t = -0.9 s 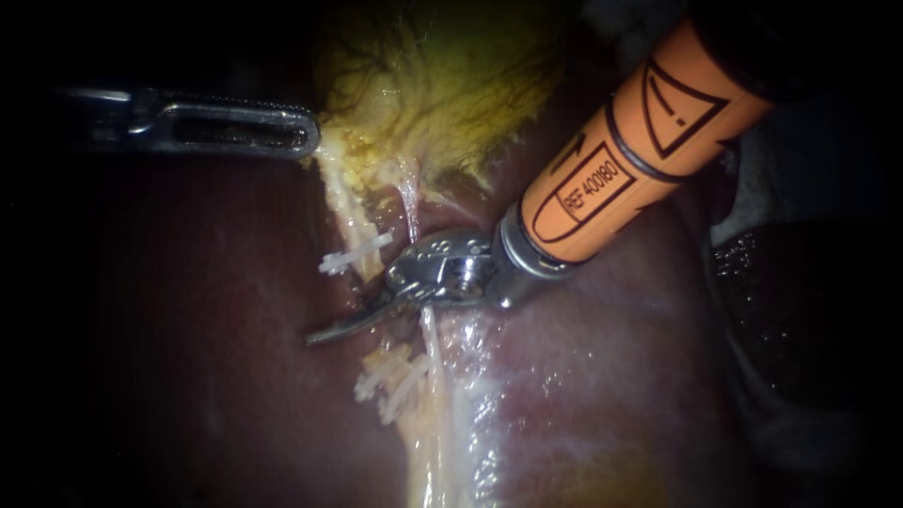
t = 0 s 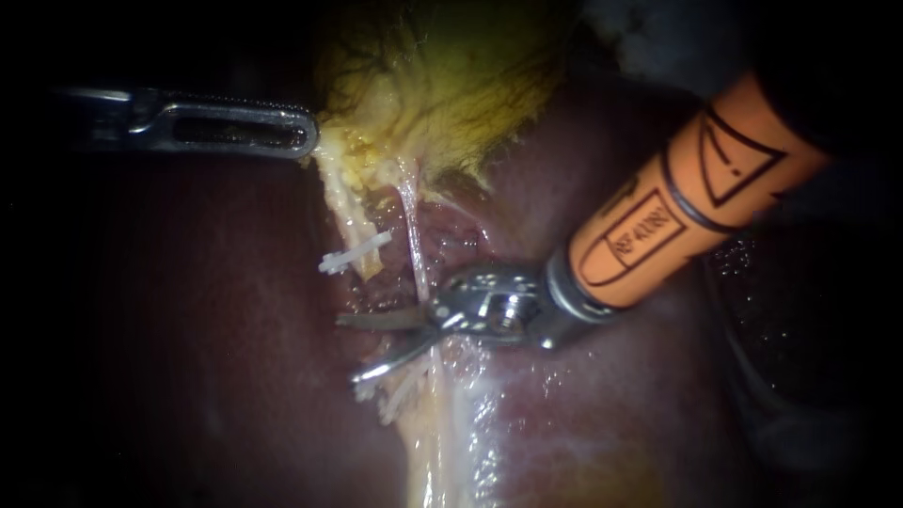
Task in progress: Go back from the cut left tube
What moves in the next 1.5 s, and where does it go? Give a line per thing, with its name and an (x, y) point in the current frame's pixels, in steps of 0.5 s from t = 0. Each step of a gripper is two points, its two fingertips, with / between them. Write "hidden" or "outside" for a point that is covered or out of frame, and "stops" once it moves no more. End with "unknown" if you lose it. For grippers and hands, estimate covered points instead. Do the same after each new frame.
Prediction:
right gripper: (337, 320)/(353, 382) (465, 284)/(474, 361) (549, 260)/(553, 347) (560, 257)/(564, 344)

